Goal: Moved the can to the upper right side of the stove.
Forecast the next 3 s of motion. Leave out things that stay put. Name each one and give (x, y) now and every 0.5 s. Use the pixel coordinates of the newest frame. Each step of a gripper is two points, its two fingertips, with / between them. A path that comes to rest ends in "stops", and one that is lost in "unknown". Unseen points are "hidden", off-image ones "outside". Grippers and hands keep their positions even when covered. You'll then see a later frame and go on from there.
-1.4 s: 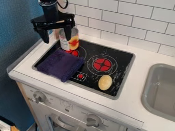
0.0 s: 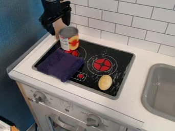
peach can: (69, 39) (70, 39) (71, 39) (72, 40) (82, 43) (101, 48) (111, 51)
black robot gripper: (53, 35)/(68, 25) (54, 37)/(66, 28) (54, 39)/(65, 30) (57, 43)/(64, 34) (68, 48)/(76, 39) (87, 51)/(95, 41) (98, 53)/(106, 43)

